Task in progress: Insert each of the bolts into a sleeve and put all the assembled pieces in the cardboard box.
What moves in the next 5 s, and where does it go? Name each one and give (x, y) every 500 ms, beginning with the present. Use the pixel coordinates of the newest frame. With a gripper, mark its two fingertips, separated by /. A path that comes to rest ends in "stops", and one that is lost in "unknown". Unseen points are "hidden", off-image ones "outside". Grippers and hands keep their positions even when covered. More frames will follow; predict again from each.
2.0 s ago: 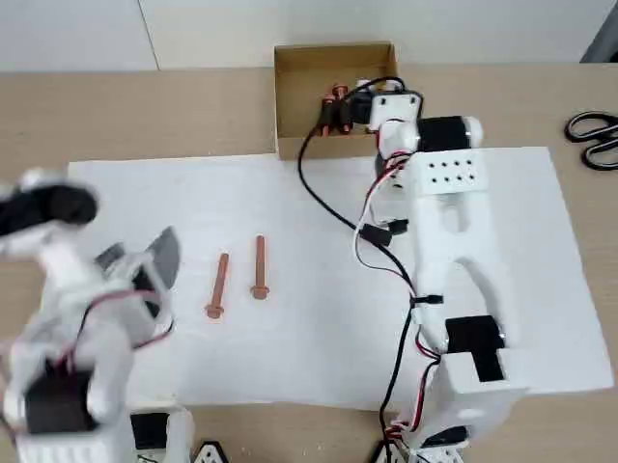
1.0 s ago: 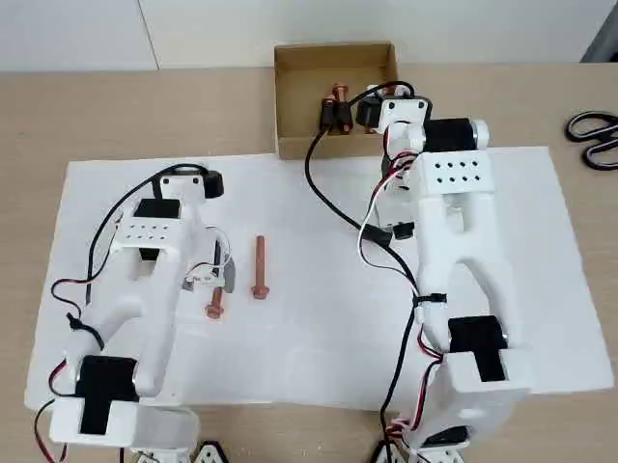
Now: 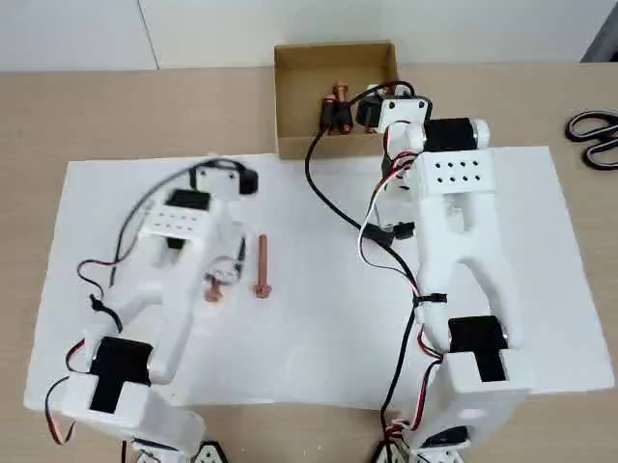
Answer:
copper bolt: (220, 270) (217, 250) (216, 235) (224, 235) (226, 235) (226, 235) (226, 235) (227, 236) (227, 235) (222, 228) (216, 231)
left gripper: (226, 281)/(210, 278) (212, 259)/(205, 250) (202, 242)/(202, 228) (210, 243)/(210, 228) (212, 243)/(208, 221) (213, 199)/(191, 196) (215, 206)/(184, 218) (222, 220)/(196, 239) (224, 229)/(206, 245) (220, 219)/(206, 232) (218, 225)/(205, 231)

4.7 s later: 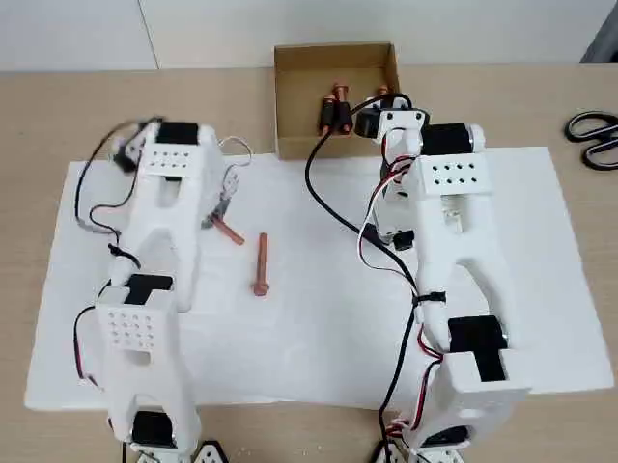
copper bolt: (220, 225) (213, 235) (209, 241) (209, 240) (209, 239) (209, 238) (209, 238) (209, 238) (204, 210) (181, 192) (154, 177)
black sleeve: (403, 240) (403, 240) (403, 240) (403, 240) (403, 240) (403, 240) (403, 240) (403, 240) (403, 240) (415, 240) (431, 239)
left gripper: (218, 215)/(206, 227) (218, 231)/(204, 233) (217, 240)/(203, 236) (218, 237)/(203, 233) (218, 233)/(203, 230) (219, 230)/(203, 227) (219, 230)/(203, 227) (219, 230)/(203, 227) (214, 210)/(197, 206) (192, 188)/(173, 185) (166, 166)/(144, 165)
right gripper: (410, 235)/(390, 240) (410, 235)/(390, 240) (410, 235)/(390, 240) (410, 235)/(390, 240) (410, 235)/(390, 240) (410, 235)/(390, 240) (410, 235)/(390, 240) (410, 235)/(390, 240) (410, 235)/(390, 240) (424, 236)/(402, 241) (441, 237)/(416, 242)

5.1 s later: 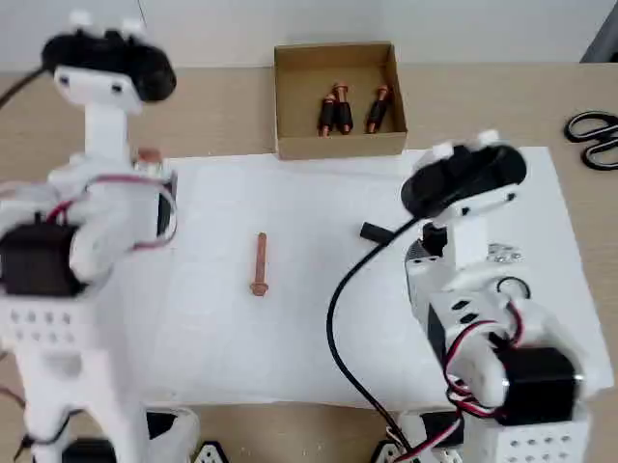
copper bolt: (149, 174) (144, 198) (208, 195) (236, 199) (264, 204) (293, 208) (293, 212) (293, 212) (299, 217) (300, 229) (301, 241)
black sleeve: (435, 239) hidden (330, 256) (323, 260) (316, 265) (309, 269) stops
left gripper: (160, 162)/(138, 161) (152, 190)/(128, 194) (216, 184)/(195, 187) (246, 189)/(224, 190) (275, 194)/(253, 194) (304, 199)/(282, 197) (304, 204)/(282, 202) (305, 204)/(282, 202) (311, 210)/(288, 207) (312, 222)/(289, 219) (312, 237)/(291, 232)
right gripper: (444, 237)/(419, 242) (360, 238)/(339, 249) (339, 245)/(317, 255) (332, 249)/(311, 261) (325, 253)/(304, 268) (318, 257)/(298, 274) stops

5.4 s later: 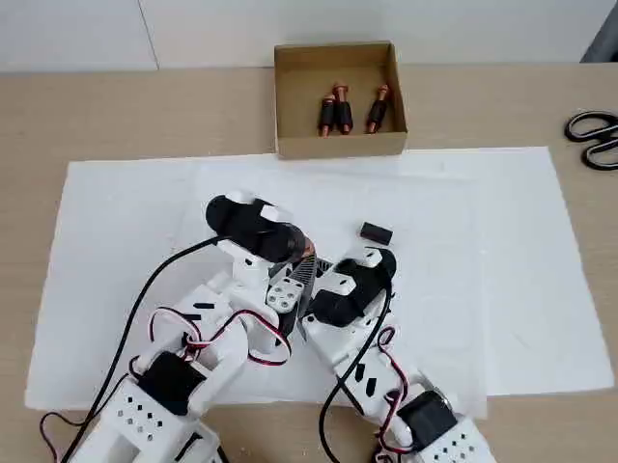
copper bolt: (302, 253) (305, 261) (330, 244) (354, 227) hidden hidden hidden (287, 115) stops
black sleeve: hidden hidden hidden (354, 237) hidden hidden hidden (287, 126) stops
left gripper: (313, 253)/(293, 247) (320, 261)/(289, 252) (232, 256)/(195, 251) (144, 250)/(101, 251) (143, 252)/(101, 253) (142, 254)/(101, 256) (143, 256)/(102, 257) (144, 257)/(102, 258) (145, 258)/(104, 259) stops
right gripper: (316, 260)/(297, 277) (317, 259)/(297, 277) (342, 241)/(320, 254) (367, 223)/(342, 231) (349, 157)/(326, 165) (333, 100)/(313, 108) (325, 96)/(305, 103) (338, 91)/(304, 104) (352, 109)/(312, 122) (365, 143)/(327, 152) (388, 185)/(352, 193)

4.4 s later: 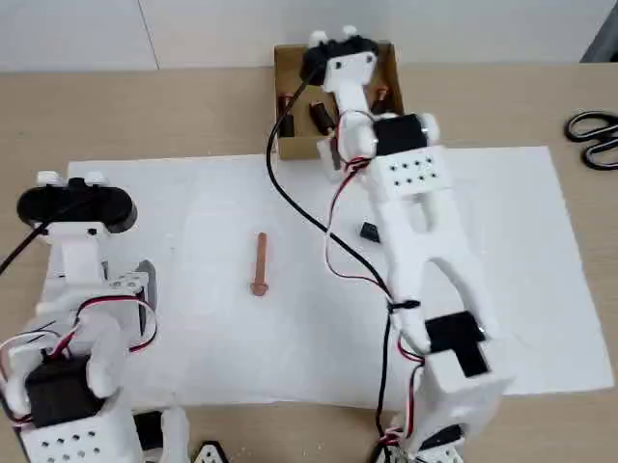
copper bolt: (261, 265) (261, 265) (261, 265) (261, 265) (261, 265) (256, 267) (252, 270) (251, 270) (251, 270) (251, 270) (244, 259)
black sleeve: (377, 234) (377, 234) (377, 234) (377, 234) (377, 234) (379, 237) (386, 232) (403, 241) stops
left gripper: (146, 260)/(105, 261) (146, 261)/(105, 262) (146, 261)/(105, 262) (146, 261)/(105, 262) (146, 261)/(105, 262) (146, 261)/(105, 262) (147, 264)/(107, 265) (154, 267)/(112, 267) (224, 266)/(186, 262) (255, 278)/(225, 268) (250, 271)/(228, 262)
right gripper: (360, 135)/(322, 144) (383, 177)/(347, 185) (407, 218)/(372, 225) (404, 226)/(369, 235) (394, 224)/(358, 238) (389, 228)/(366, 239) (394, 226)/(373, 236) (410, 235)/(389, 242) stops

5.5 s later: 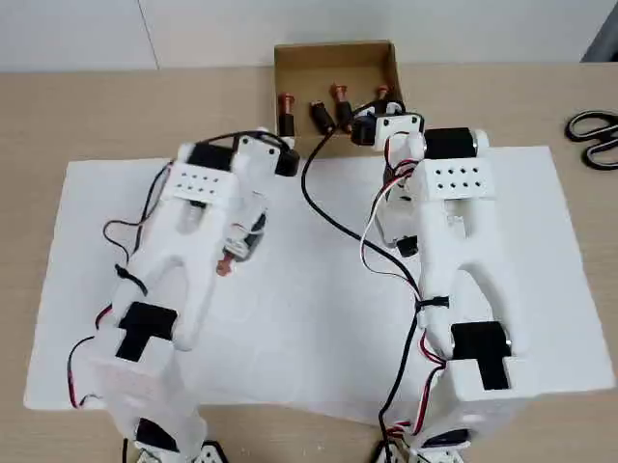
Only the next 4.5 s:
copper bolt: (235, 246) (223, 234) (235, 222) (244, 242) (244, 245) (244, 245) (244, 245) (244, 246) (245, 250) (245, 255)
left gripper: (239, 258)/(225, 252) (216, 246)/(208, 231) (221, 230)/(221, 215) (230, 239)/(230, 221) (215, 201)/(198, 191) (222, 206)/(199, 208) (235, 226)/(210, 237) (239, 241)/(221, 255) (239, 244)/(224, 258) (239, 247)/(226, 261)

